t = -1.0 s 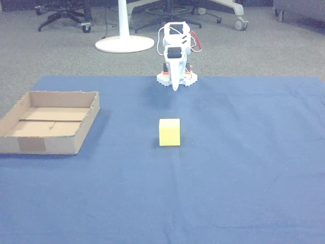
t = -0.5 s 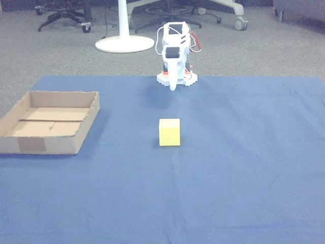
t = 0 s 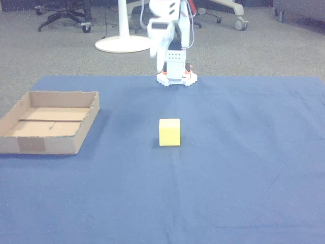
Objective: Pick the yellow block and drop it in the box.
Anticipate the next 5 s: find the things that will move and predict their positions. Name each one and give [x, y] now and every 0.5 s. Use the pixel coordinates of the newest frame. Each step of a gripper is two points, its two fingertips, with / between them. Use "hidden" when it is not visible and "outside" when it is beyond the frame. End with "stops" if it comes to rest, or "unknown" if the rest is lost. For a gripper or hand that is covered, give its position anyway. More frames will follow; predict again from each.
yellow block: [170, 132] [170, 132] [169, 130] [152, 89] [92, 49] [40, 82] [37, 98] [35, 114] [34, 117] stops
white robot gripper: [159, 71]/[152, 57] [167, 115]/[162, 110] [170, 133]/[167, 130] [150, 91]/[152, 91] [84, 46]/[97, 53] [51, 74]/[69, 80] [109, 76]/[119, 78] [168, 78]/[169, 77] [177, 90]/[177, 88] stops

